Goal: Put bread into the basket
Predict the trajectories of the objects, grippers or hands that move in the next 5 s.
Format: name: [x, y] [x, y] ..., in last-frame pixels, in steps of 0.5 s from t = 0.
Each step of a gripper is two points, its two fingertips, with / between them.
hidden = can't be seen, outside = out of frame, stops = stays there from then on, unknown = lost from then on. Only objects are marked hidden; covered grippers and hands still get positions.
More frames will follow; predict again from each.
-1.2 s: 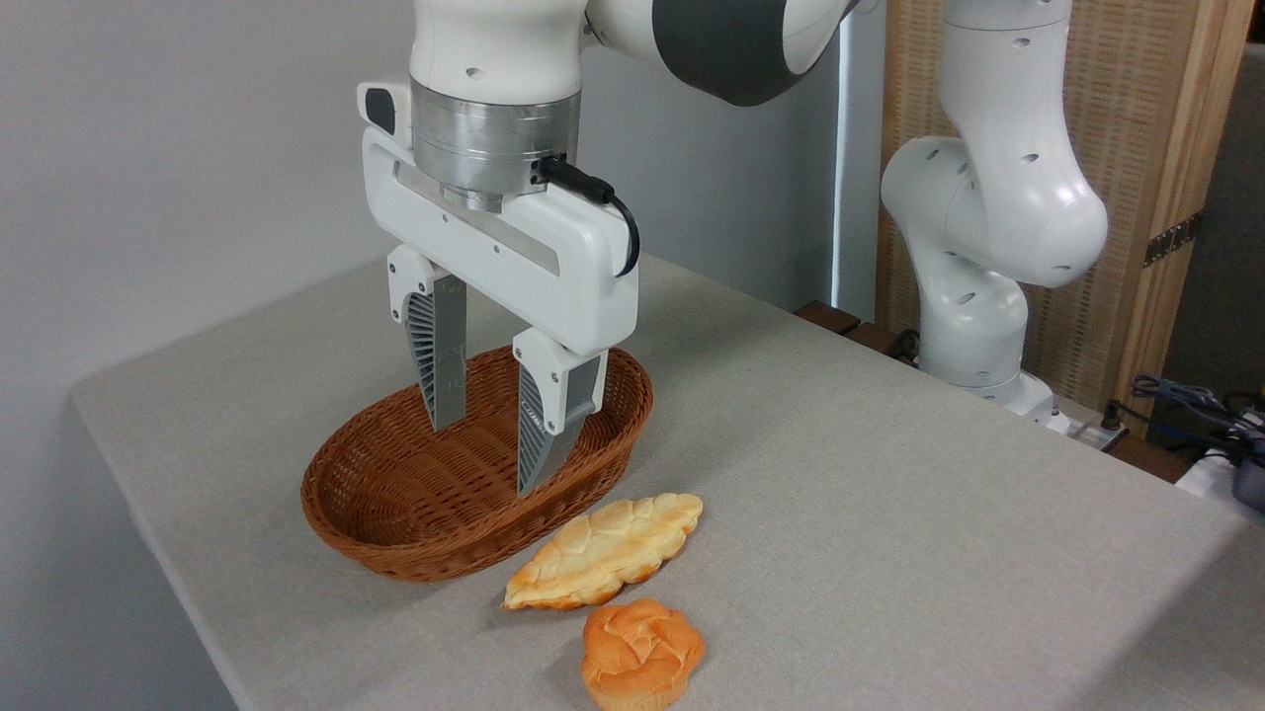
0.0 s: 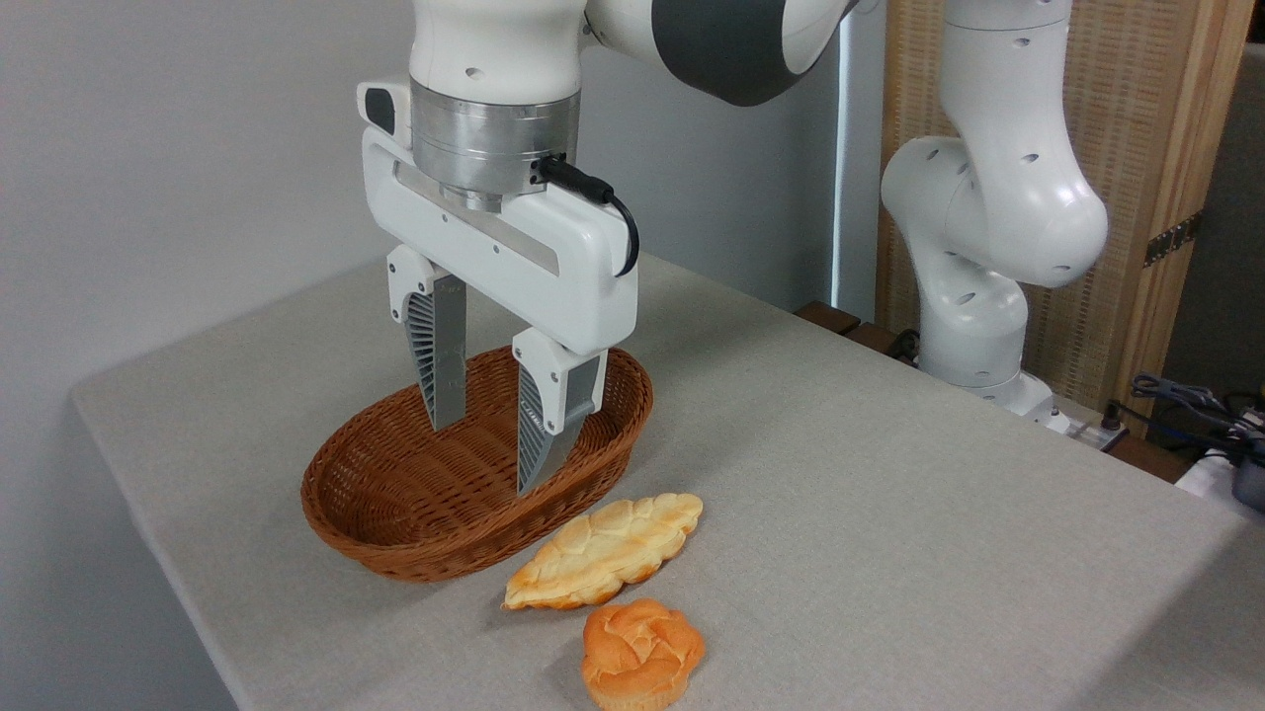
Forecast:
robot gripper: [449, 427]/[534, 490] [454, 432]/[539, 495] [459, 436]/[545, 500] [505, 484]/[596, 550] [579, 561]/[676, 630] [588, 594]/[680, 662] [597, 628]/[684, 693] [597, 630]/[678, 692] [597, 632]/[673, 690] [599, 636]/[665, 688] [604, 641]/[656, 683]

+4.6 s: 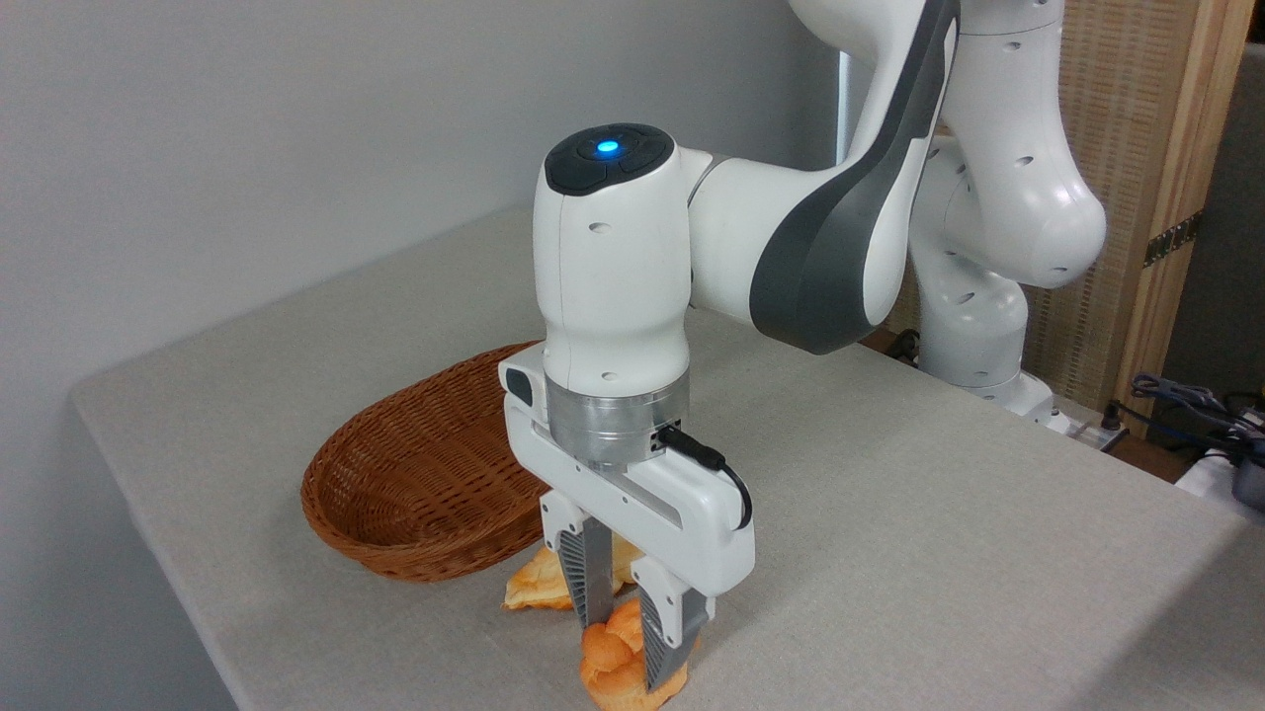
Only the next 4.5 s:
round orange bread roll: [636, 656] [636, 658] [609, 654] [517, 584] [425, 513] [399, 466] [408, 480] [416, 493] stops
robot gripper: [601, 638]/[662, 687] [605, 642]/[654, 681] [577, 628]/[627, 675] [489, 557]/[534, 603] [401, 486]/[441, 531] [377, 442]/[413, 480] [375, 445]/[418, 490] [373, 447]/[422, 500] [382, 438]/[441, 495] [407, 413]/[480, 469]

